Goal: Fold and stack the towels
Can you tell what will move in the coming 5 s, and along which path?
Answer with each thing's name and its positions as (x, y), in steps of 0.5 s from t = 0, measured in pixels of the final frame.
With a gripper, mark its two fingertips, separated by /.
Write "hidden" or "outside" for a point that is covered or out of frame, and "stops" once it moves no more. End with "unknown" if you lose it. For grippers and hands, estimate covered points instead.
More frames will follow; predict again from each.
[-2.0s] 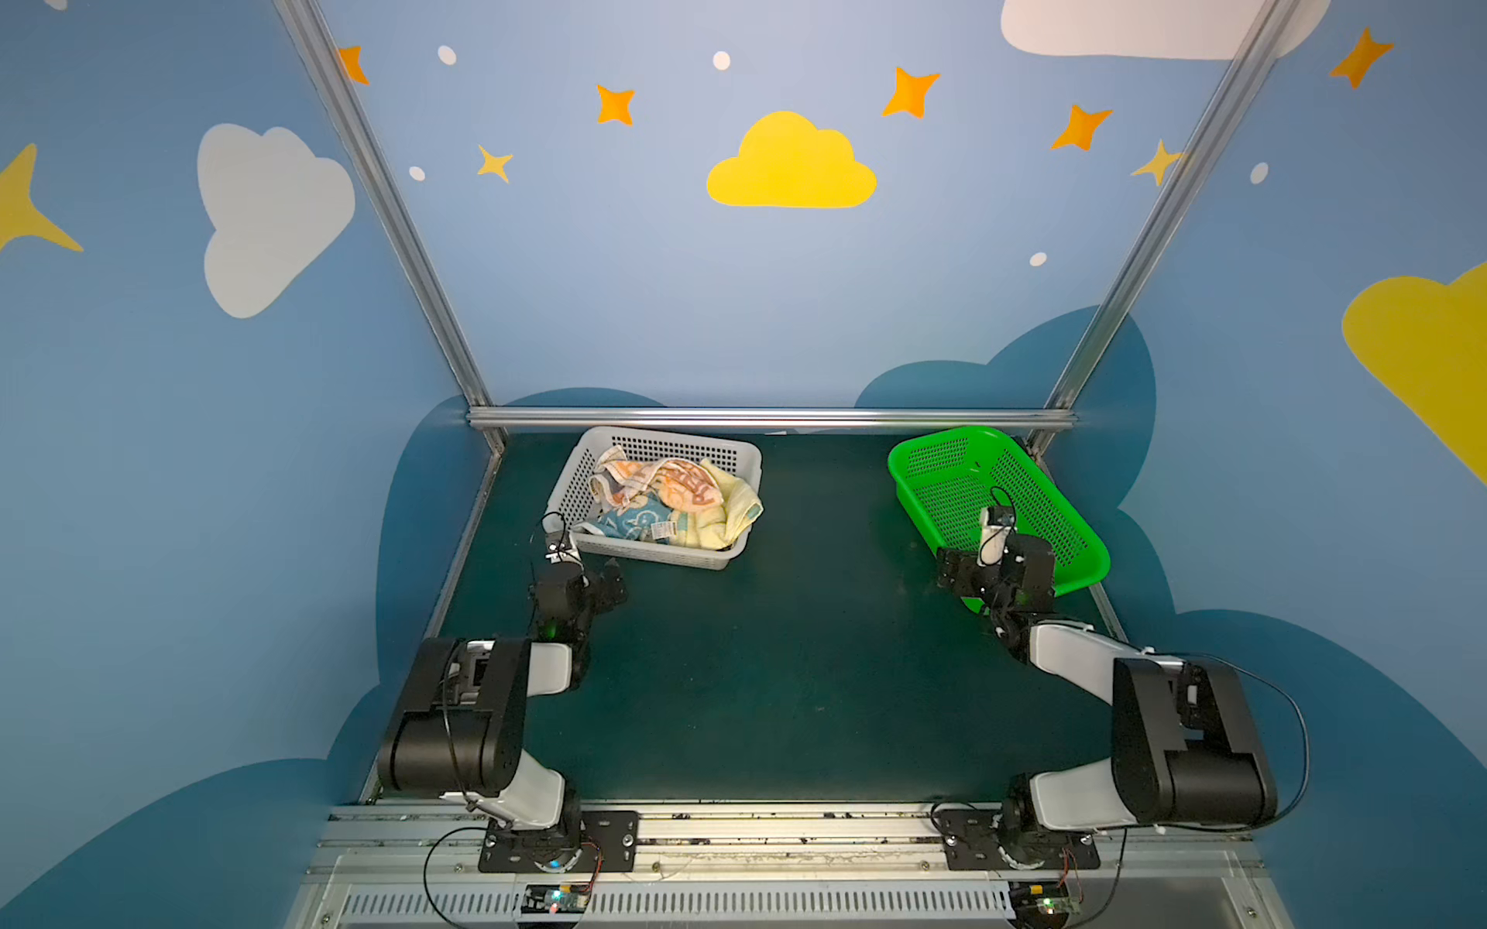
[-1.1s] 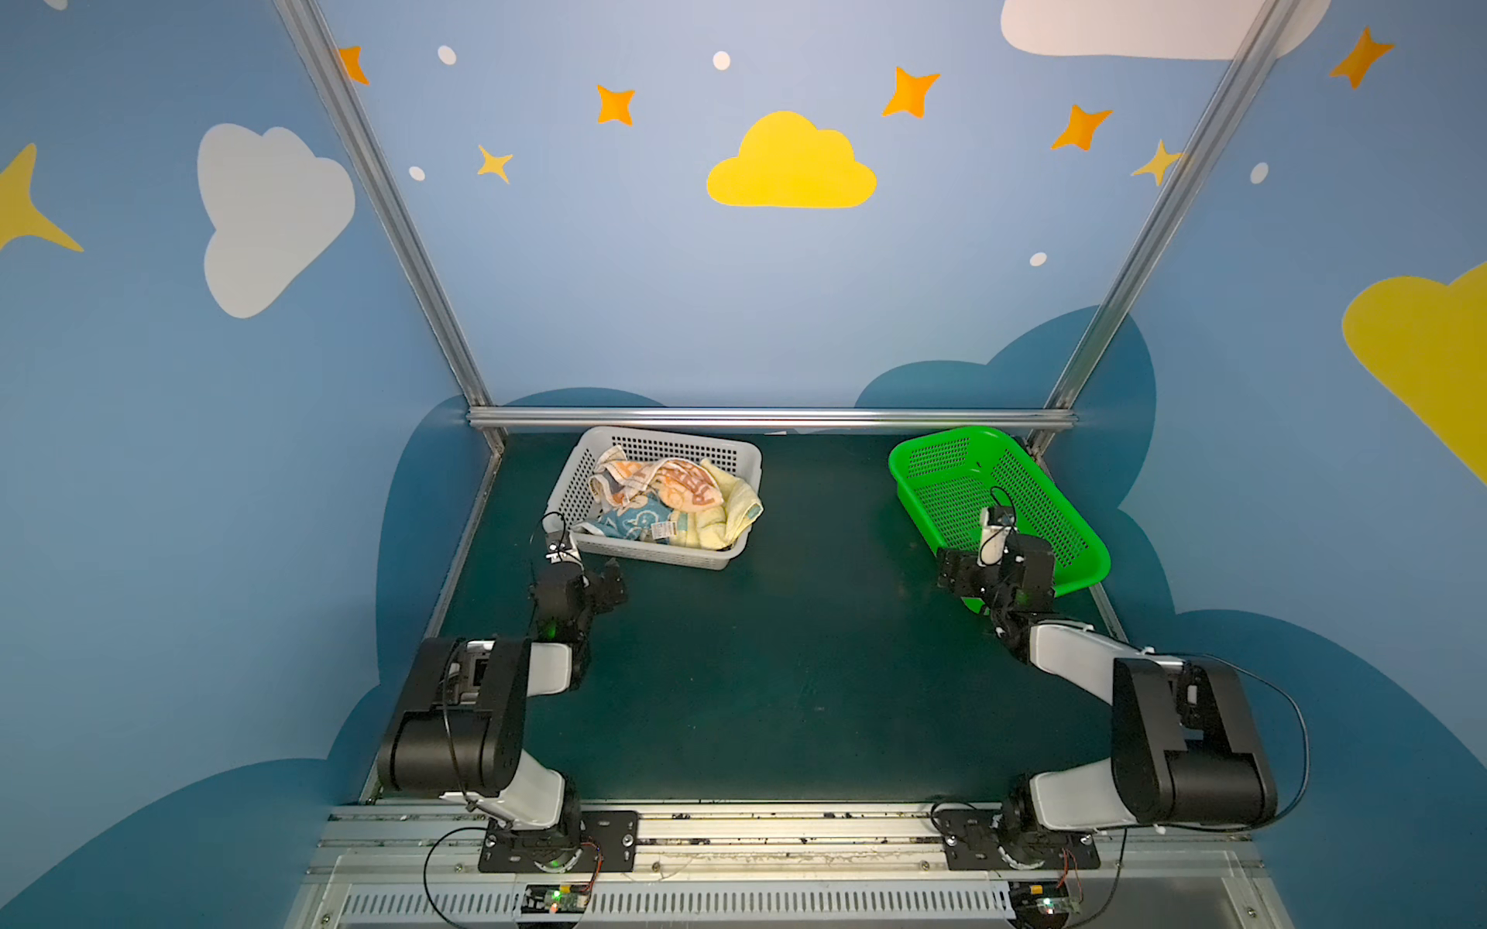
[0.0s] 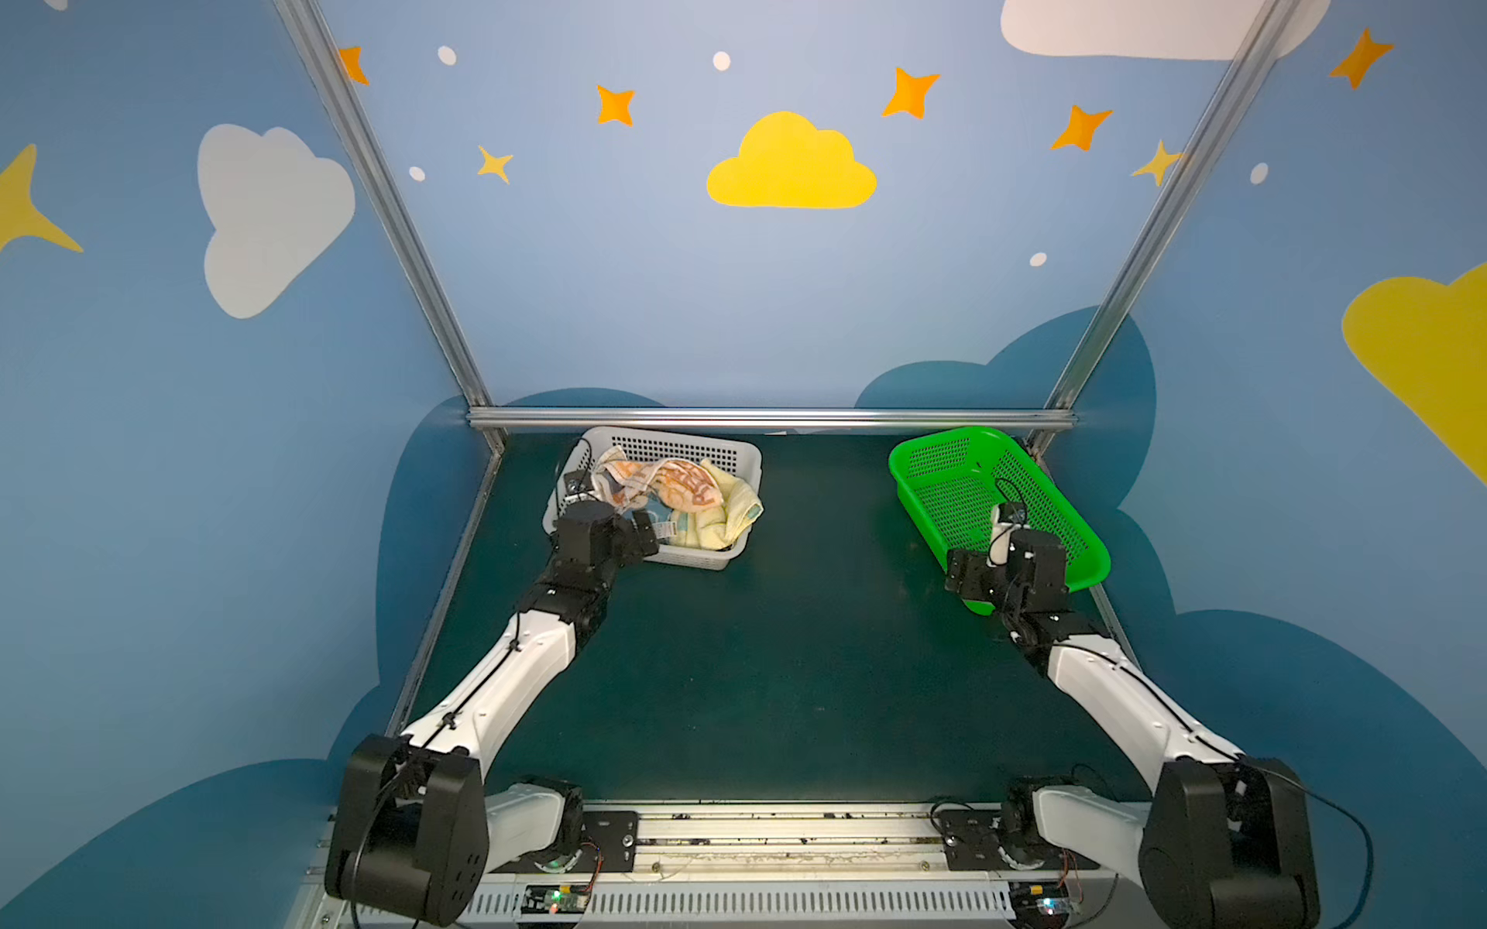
orange and blue striped towel: (662, 483) (662, 483) (663, 483) (671, 484) (706, 487) (741, 489) (850, 527) (834, 581) (757, 523) stops
green plastic basket: (997, 513) (997, 513) (997, 513) (997, 513) (997, 513) (997, 513) (997, 513) (997, 513) (994, 513) (978, 515) (949, 513)
left gripper: (644, 513)/(655, 548) (704, 464)/(711, 495) (679, 465)/(685, 488) (669, 466)/(674, 476) (704, 453)/(707, 461) (739, 439)/(741, 446) (827, 469)/(829, 476) (797, 530)/(797, 539) (718, 492)/(718, 502) (702, 495)/(702, 504) (702, 495)/(702, 504)
right gripper: (950, 553)/(948, 588) (927, 539)/(927, 574) (906, 544)/(911, 582) (887, 553)/(891, 587) (885, 540)/(885, 575) (883, 527)/(879, 562) (906, 495)/(899, 530) (895, 476)/(892, 509) (885, 469)/(885, 502) (876, 491)/(888, 512) (856, 530)/(875, 550)

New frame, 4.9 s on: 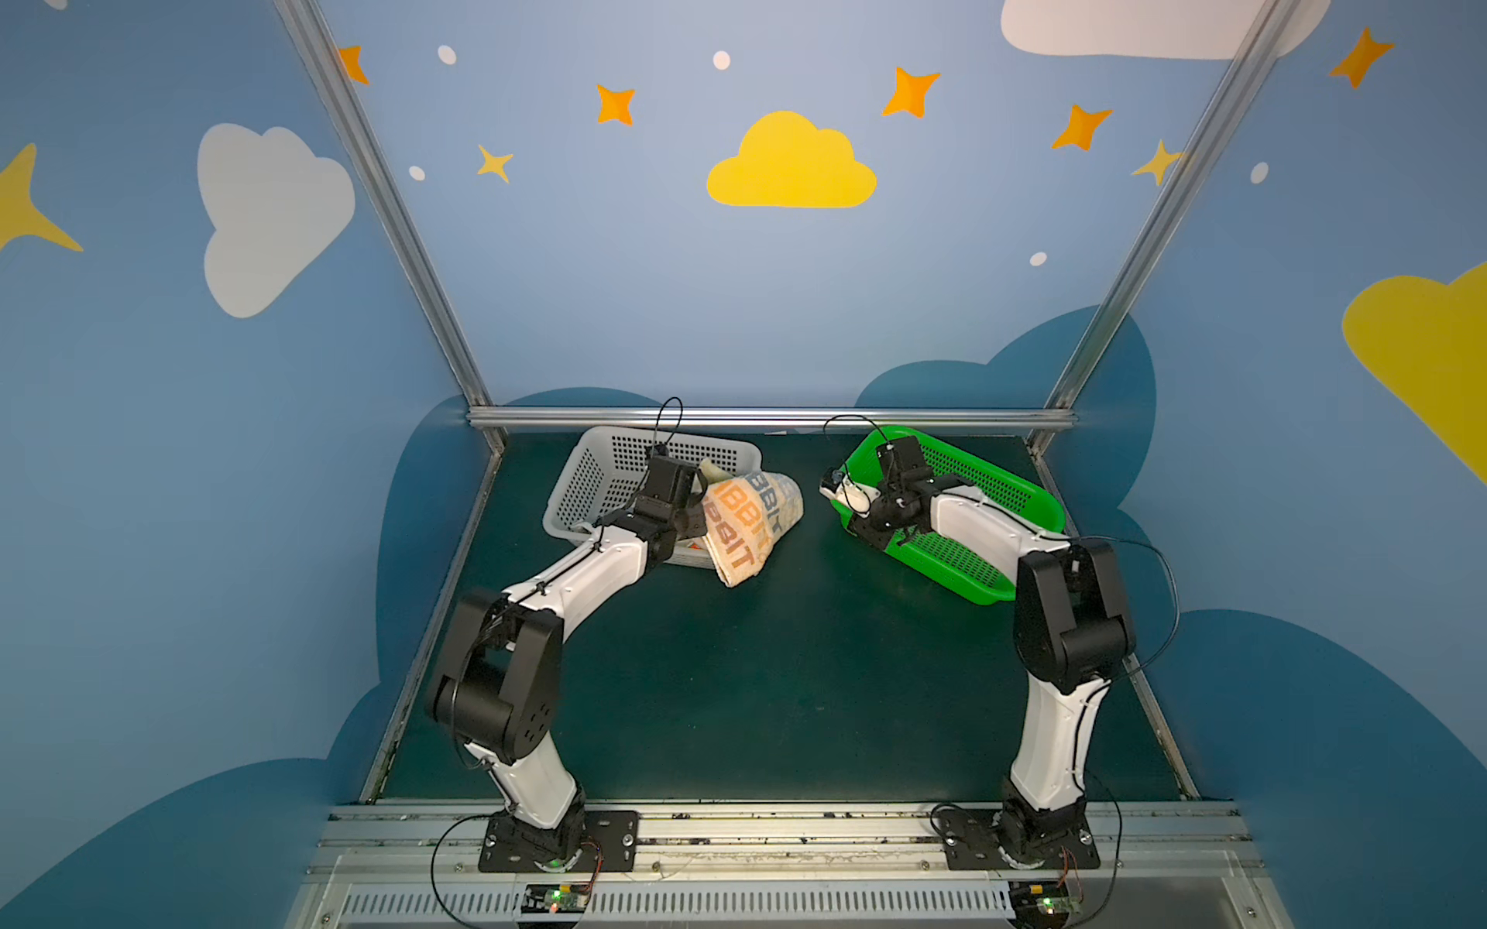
orange and blue striped towel: (746, 523) (746, 523) (746, 523) (747, 524) (764, 525) (788, 548) (753, 532) (772, 551) (788, 566) stops
grey plastic basket: (655, 495) (655, 495) (655, 495) (655, 495) (655, 495) (653, 495) (597, 485) (588, 484) stops
green plastic basket: (950, 513) (946, 513) (961, 501) (976, 486) stops
pale yellow towel: (702, 502) (702, 502) (702, 502) (702, 502) (702, 502) (699, 499) (648, 492) (638, 494) stops
teal patterned towel: (632, 520) (632, 520) (632, 520) (632, 520) (632, 520) (630, 516) (576, 504) (568, 503) stops
left gripper: (702, 495)/(702, 504) (702, 495)/(702, 504) (702, 495)/(702, 504) (705, 493)/(705, 502) (727, 495)/(727, 504) (783, 513)/(783, 523) (723, 504)/(723, 516) (773, 530)/(768, 547) (808, 548)/(799, 571) (784, 536)/(776, 568) (767, 528)/(760, 563)
right gripper: (850, 525)/(869, 543) (876, 551)/(897, 576) (925, 547)/(944, 571) (964, 539)/(981, 560) (918, 525)/(929, 560) (878, 523)/(888, 557) (843, 525)/(855, 557) (850, 520)/(855, 555) (853, 521)/(854, 556) (841, 545)/(852, 574) (827, 572)/(841, 599)

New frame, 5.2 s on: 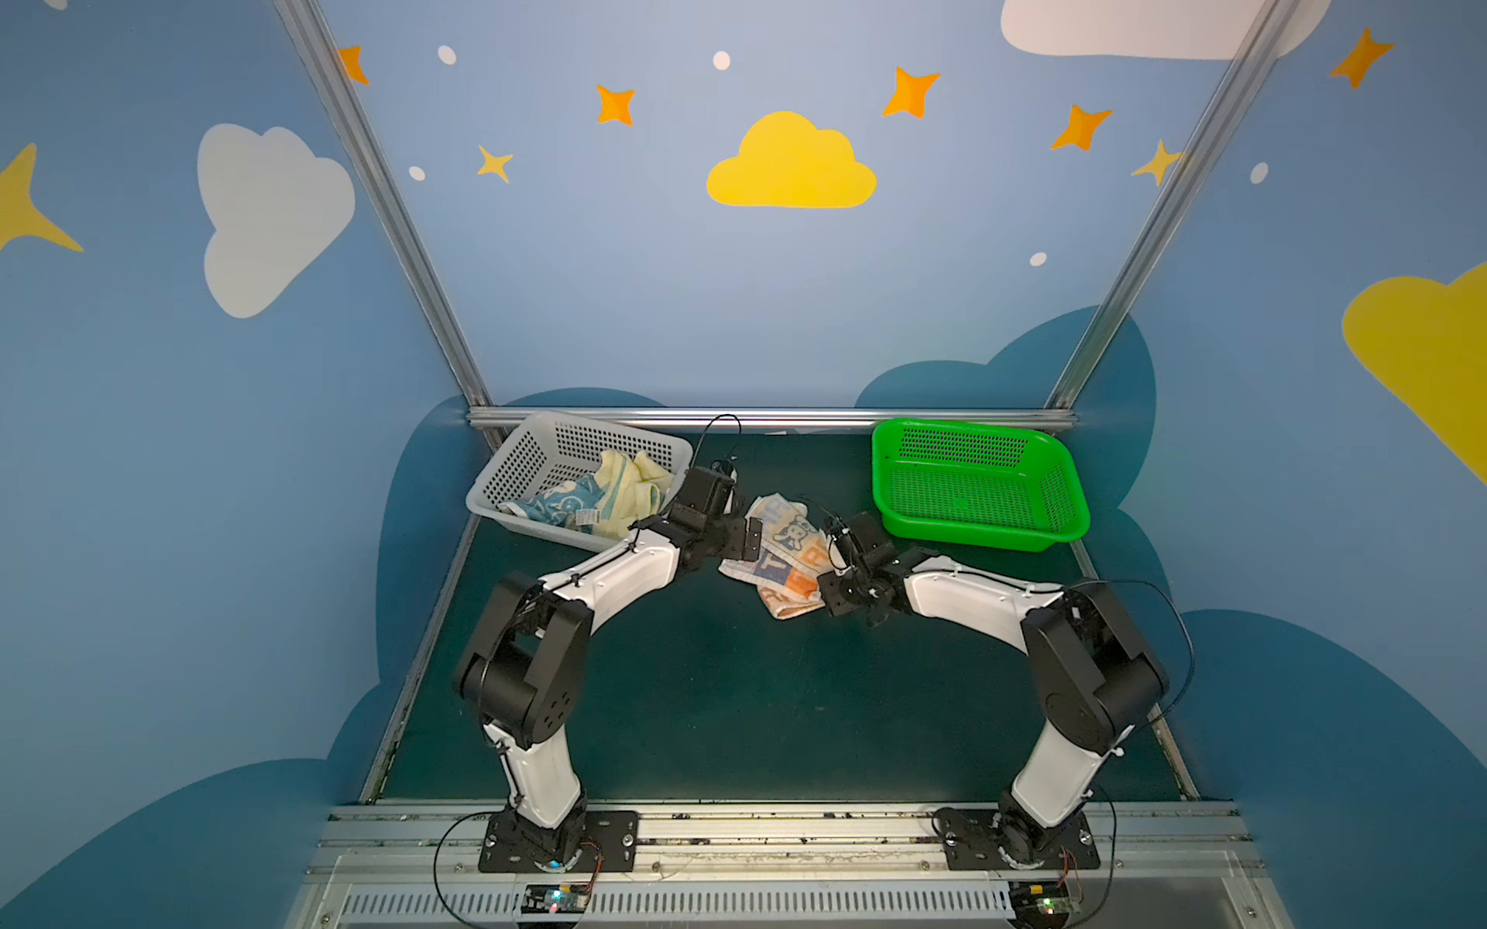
orange and blue striped towel: (785, 557) (785, 557) (792, 562) (799, 564) (807, 560) (815, 553) (815, 555) (820, 550) (816, 552) (808, 550) (799, 539)
left gripper: (762, 525)/(755, 560) (769, 530)/(757, 562) (776, 551)/(751, 576) (782, 562)/(759, 580) (794, 558)/(775, 577) (808, 548)/(792, 571) (804, 550)/(790, 574) (825, 546)/(811, 569) (812, 552)/(796, 574) (779, 559)/(759, 583) (764, 564)/(741, 595)
right gripper: (820, 583)/(834, 611) (822, 590)/(834, 618) (828, 594)/(838, 618) (833, 590)/(842, 615) (838, 586)/(849, 613) (846, 583)/(857, 613) (850, 585)/(862, 615) (848, 585)/(860, 615) (849, 588)/(861, 618) (846, 579)/(858, 608) (836, 557)/(848, 583)

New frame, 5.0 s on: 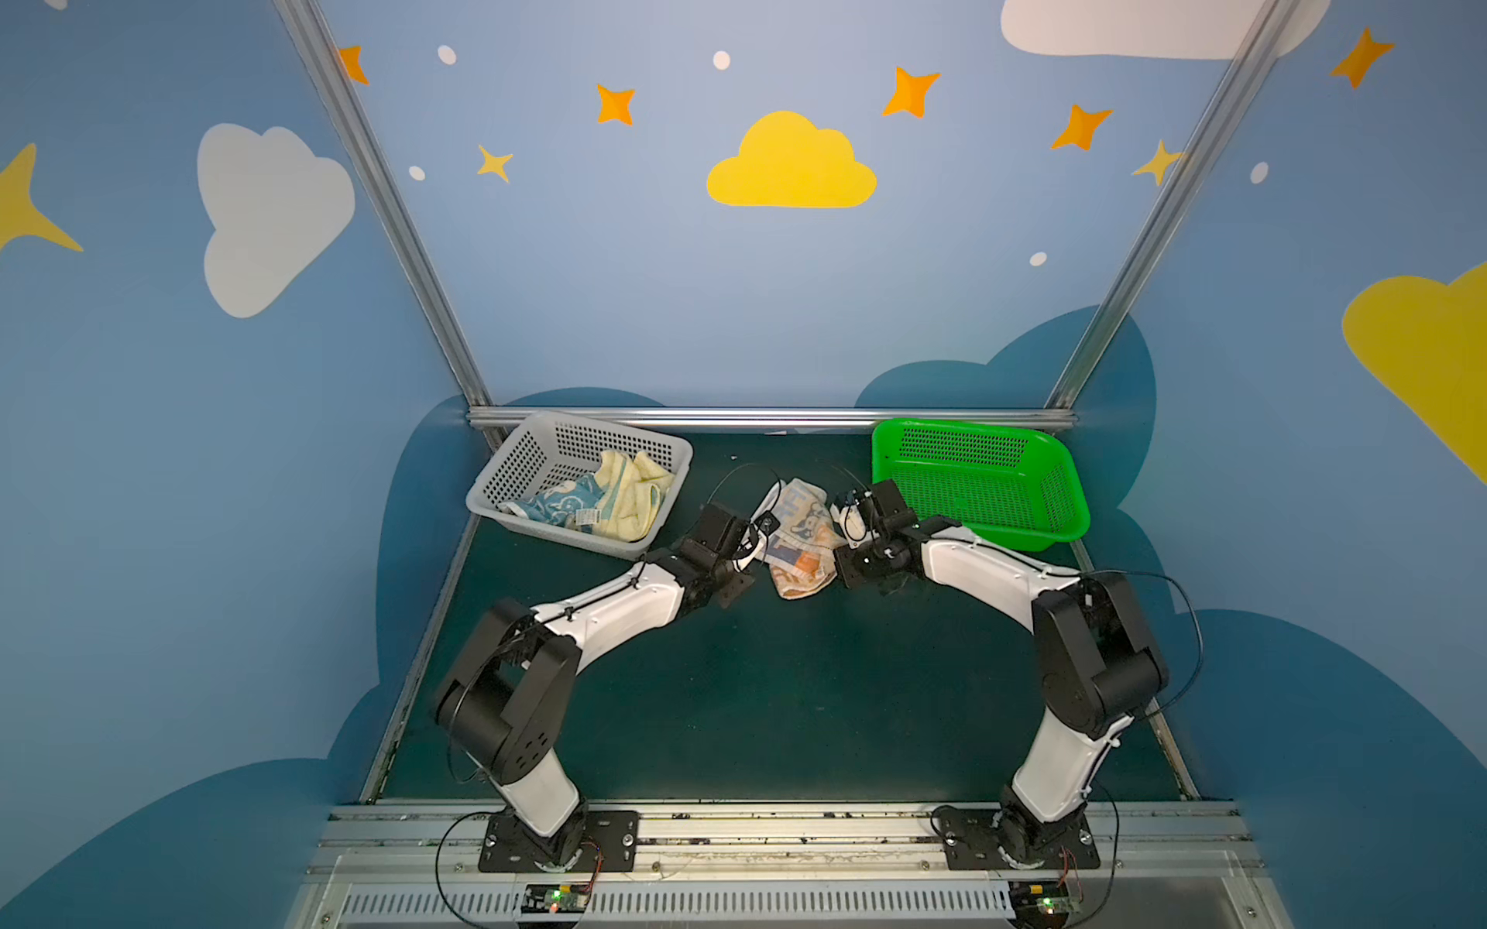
orange and blue striped towel: (799, 539) (804, 541) (805, 541) (806, 542) (806, 542) (806, 543) (806, 543) (806, 550) (806, 559) stops
left gripper: (764, 564)/(741, 595) (769, 562)/(746, 592) (768, 557)/(744, 583) (757, 554)/(735, 583) (746, 552)/(725, 583) (734, 551)/(715, 583) (732, 550)/(713, 583) (747, 556)/(728, 587) (772, 564)/(758, 592) (806, 563)/(798, 587) (805, 550)/(797, 575)
right gripper: (836, 557)/(848, 583) (843, 576)/(855, 602) (836, 567)/(848, 592) (820, 561)/(836, 583) (813, 564)/(831, 584) (805, 566)/(826, 585) (806, 562)/(825, 581) (813, 559)/(830, 579) (820, 556)/(837, 577) stops

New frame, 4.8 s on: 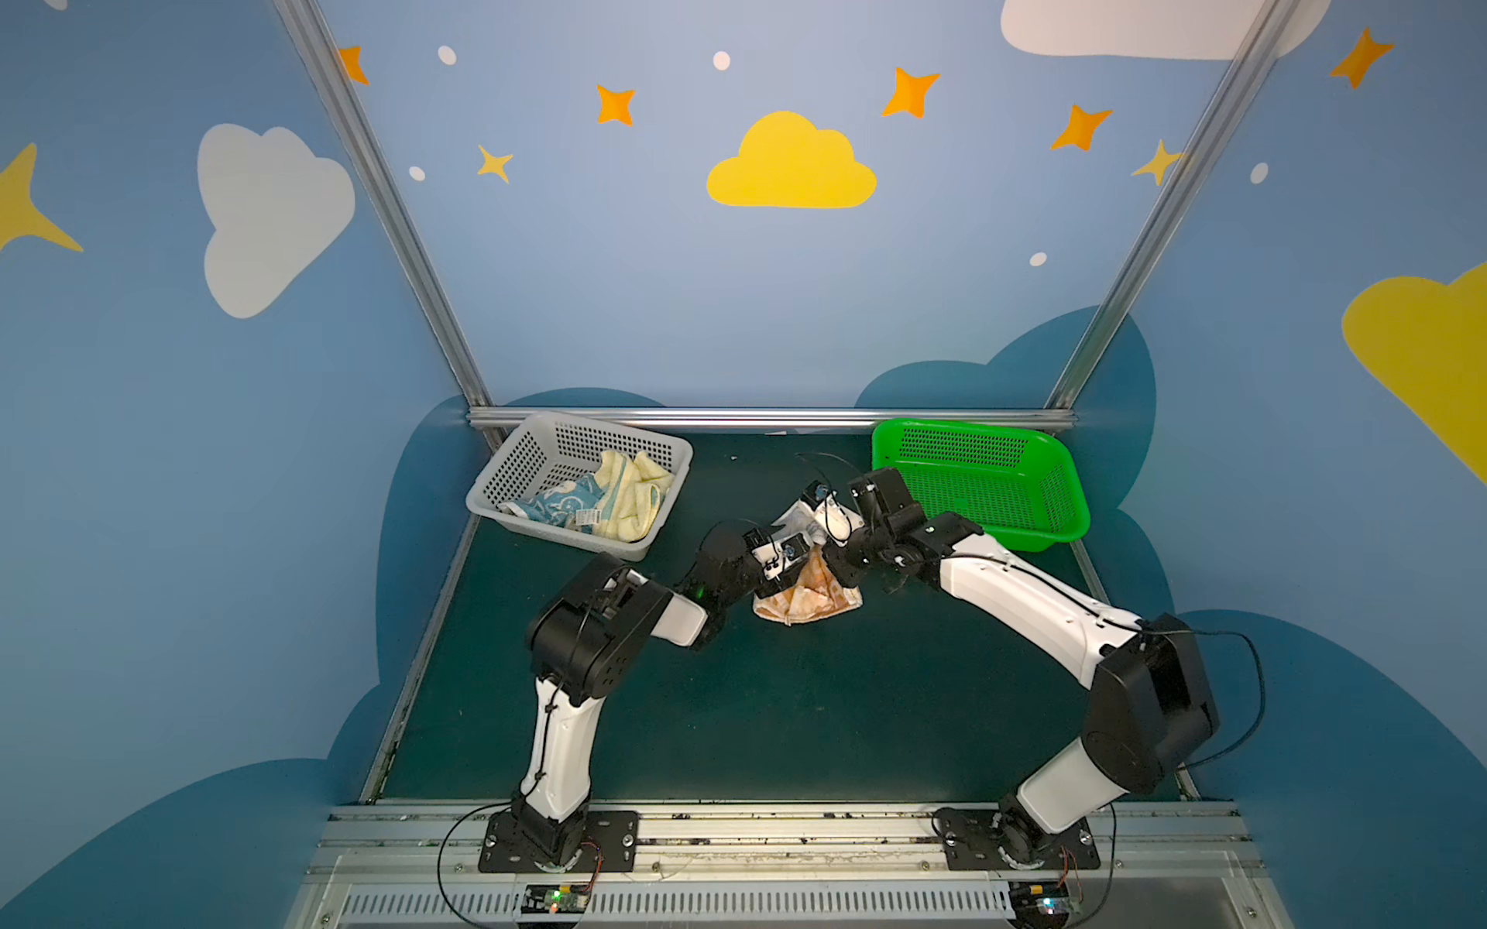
orange and blue striped towel: (804, 569) (804, 569) (802, 571) (806, 576) (807, 576) (810, 576) (813, 578) (813, 578) (813, 578) (813, 576) (819, 531)
left gripper: (806, 550)/(799, 576) (804, 550)/(795, 574) (785, 536)/(778, 560) (802, 543)/(795, 560) (804, 541)/(799, 553) (806, 538)/(802, 547) (808, 540)/(803, 550) (808, 541)/(804, 550) (808, 541)/(804, 550) (805, 537)/(800, 547) (808, 469)/(805, 479)
right gripper: (827, 553)/(843, 581) (827, 553)/(843, 581) (827, 567)/(841, 595) (825, 590)/(836, 615) (836, 602)/(847, 626) (850, 604)/(860, 628) (863, 591)/(872, 613) (862, 588)/(872, 607) (862, 589)/(869, 604) (864, 590)/(869, 602) (887, 493)/(890, 503)

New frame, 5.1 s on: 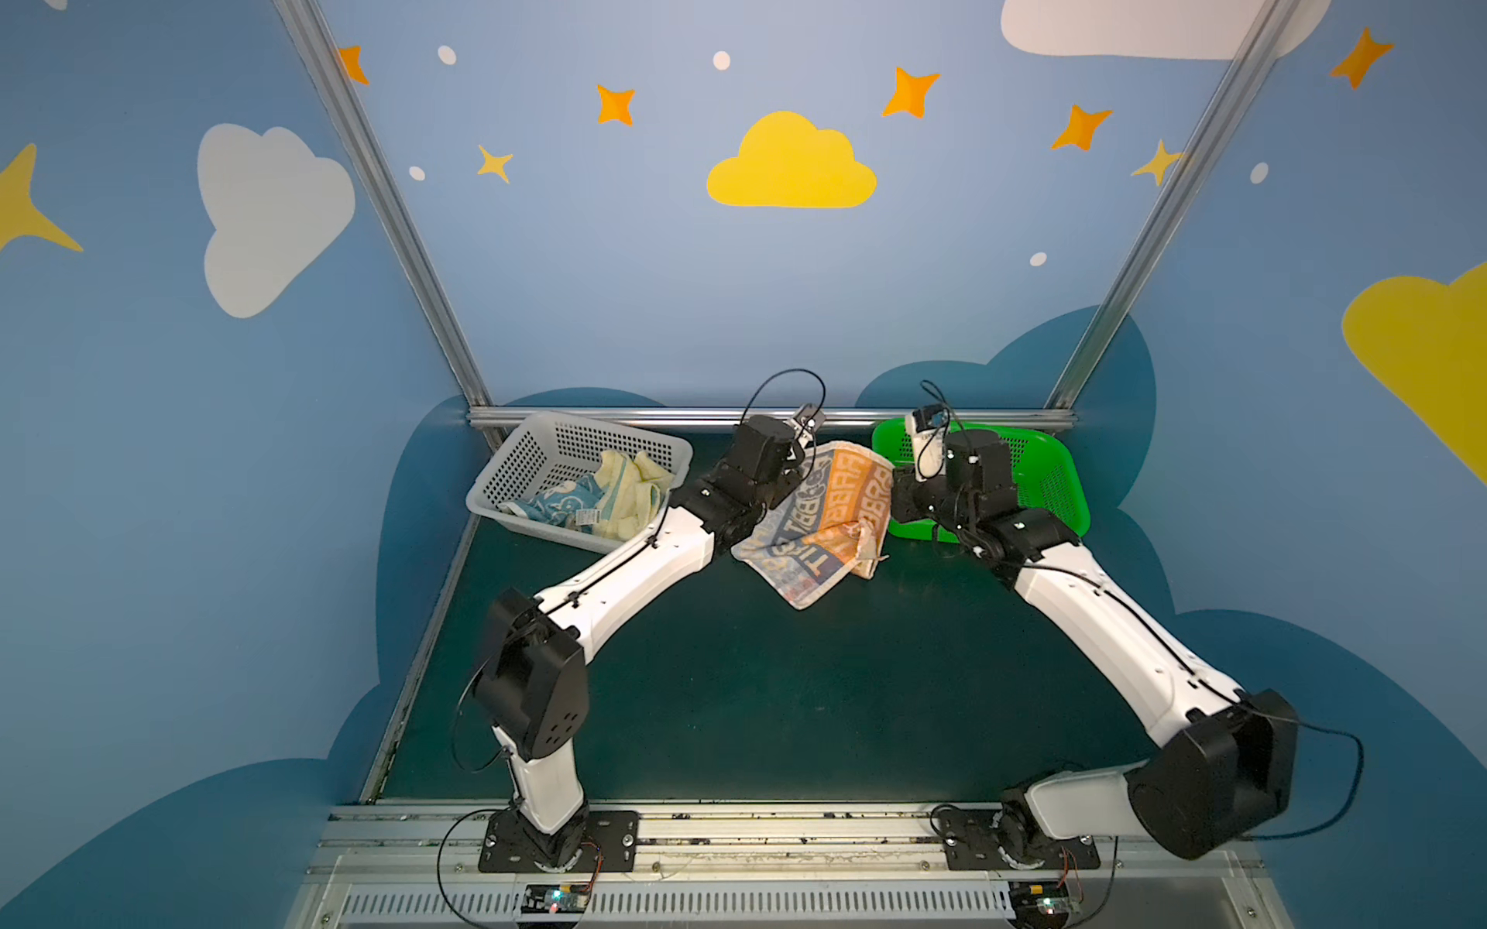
orange and blue striped towel: (820, 520) (804, 497) (783, 544) (784, 559) (787, 546) (795, 544) (787, 554) (788, 562) (794, 568) (795, 588) (795, 602)
left gripper: (808, 453)/(806, 462) (760, 425)/(760, 434) (711, 452)/(711, 461) (712, 444)/(712, 453) (724, 438)/(724, 447) (709, 444)/(709, 454) (696, 448)/(696, 458) (715, 446)/(715, 456) (746, 451)/(744, 461) (757, 485)/(754, 494) (757, 516)/(753, 525)
right gripper: (892, 469)/(895, 478) (897, 423)/(899, 430) (893, 443)/(895, 450) (875, 436)/(878, 443) (868, 433)/(870, 442) (885, 437)/(887, 444) (893, 437)/(895, 444) (877, 435)/(880, 442) (872, 453)/(874, 462) (868, 497)/(871, 506) (867, 527)/(871, 536)

